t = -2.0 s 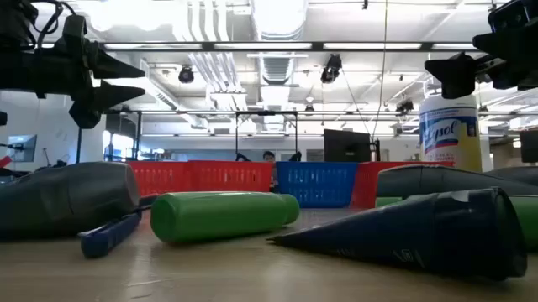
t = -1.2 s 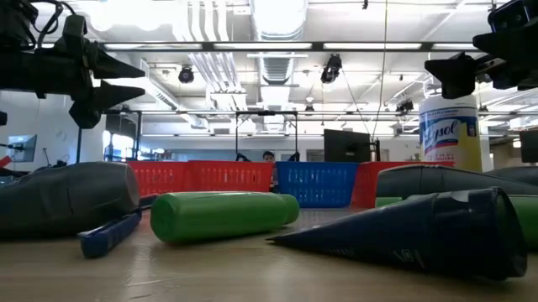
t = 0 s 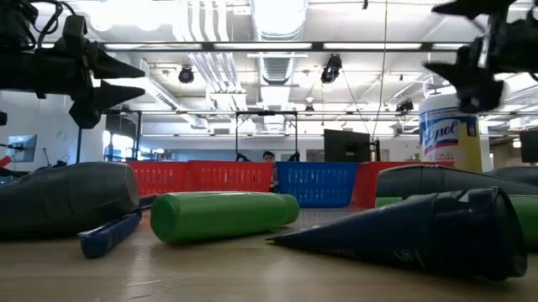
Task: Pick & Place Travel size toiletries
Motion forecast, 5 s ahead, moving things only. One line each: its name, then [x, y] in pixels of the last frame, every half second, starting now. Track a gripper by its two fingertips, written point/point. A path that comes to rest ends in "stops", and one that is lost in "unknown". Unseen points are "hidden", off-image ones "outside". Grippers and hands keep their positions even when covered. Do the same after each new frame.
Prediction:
blue disposable razor: hidden hidden hidden hidden hidden [425, 106] [385, 148] hidden hidden hidden hidden
robot's left gripper: [142, 95]/[143, 79] [142, 95]/[143, 79] [142, 95]/[143, 79] [142, 95]/[143, 79] [142, 95]/[143, 79] [142, 95]/[143, 79] [142, 95]/[143, 79] [142, 95]/[143, 79] [143, 89]/[143, 72] [142, 94]/[144, 73] [151, 80]/[155, 55]
robot's right gripper: [430, 15]/[425, 67] outside outside outside outside [391, 111]/[394, 113] [382, 159]/[385, 161] [375, 150]/[396, 161] [381, 112]/[408, 137] stops

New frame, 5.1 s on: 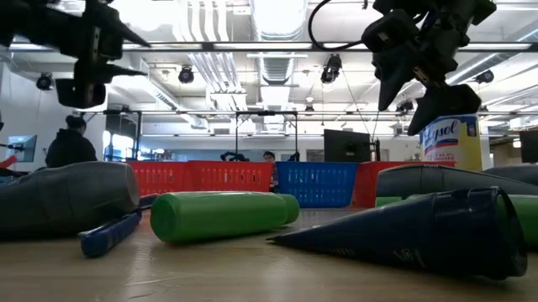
blue disposable razor: [116, 229] [116, 229] [116, 229] [116, 229] [116, 229] [109, 231] [127, 218] [212, 162] [297, 107] [360, 66] hidden
dark gray bottle: [67, 201] [67, 201] [67, 201] [67, 201] [67, 201] [58, 201] [52, 200] hidden hidden hidden hidden
green bottle: [222, 216] [222, 216] [222, 216] [222, 216] [222, 216] [222, 216] [228, 215] [253, 213] [277, 211] [295, 209] [295, 209]
robot's left gripper: [147, 89]/[154, 64] [147, 99]/[158, 74] [234, 114]/[228, 92] [176, 158]/[130, 158] [144, 213]/[78, 225] [154, 230]/[91, 247] [131, 247]/[117, 250] [184, 202]/[179, 204] [318, 46]/[320, 44] [371, 96]/[373, 94] [383, 138]/[387, 135]
robot's right gripper: [381, 111]/[409, 135] [387, 107]/[414, 136] [398, 104]/[411, 135] [402, 106]/[411, 134] [398, 107]/[412, 138] [399, 110]/[412, 137] [401, 100]/[412, 129] [399, 66]/[408, 96] [412, 40]/[419, 70] [408, 27]/[417, 56] [408, 24]/[418, 56]

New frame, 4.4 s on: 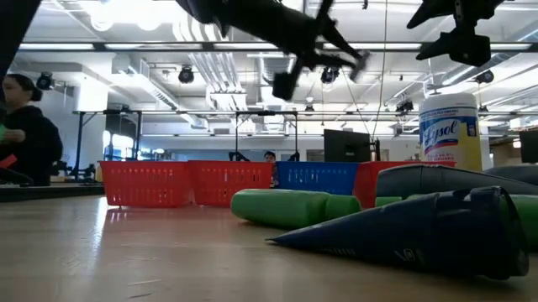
robot's left gripper: [361, 67]/[362, 64] [388, 129]/[390, 126] [378, 149]/[389, 138] [396, 86]/[411, 69] [345, 54]/[357, 37] [303, 60]/[315, 42] [237, 83]/[245, 67] [199, 75]/[203, 59] [152, 101]/[154, 87] [136, 111]/[132, 101] [134, 110]/[132, 100]
robot's right gripper: [408, 29]/[417, 59] [408, 24]/[417, 55] [409, 24]/[419, 58] [420, 31]/[430, 66] outside/[427, 43] [468, 2]/[455, 46] [501, 24]/[485, 61] [493, 24]/[475, 56] [489, 50]/[474, 79] [490, 48]/[473, 83] [492, 45]/[472, 85]

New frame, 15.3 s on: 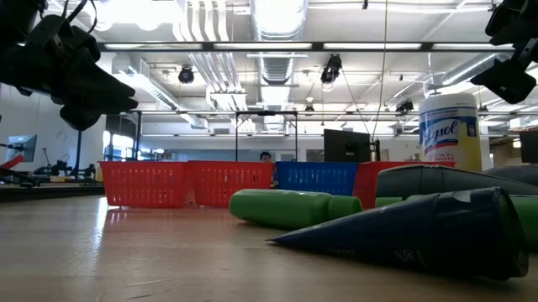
dark gray bottle: [513, 185] [513, 185] [513, 185] [513, 185] [513, 185] [513, 185] [513, 185] [513, 185] [458, 132] [354, 82] [308, 150]
robot's right gripper: [491, 46]/[472, 83] [494, 43]/[470, 85] outside/[431, 15] outside [413, 1]/[423, 48] [452, 91]/[489, 128] [459, 160]/[493, 177] [464, 208]/[491, 210] [463, 159]/[477, 172] [303, 89]/[324, 107] [285, 146]/[311, 161]

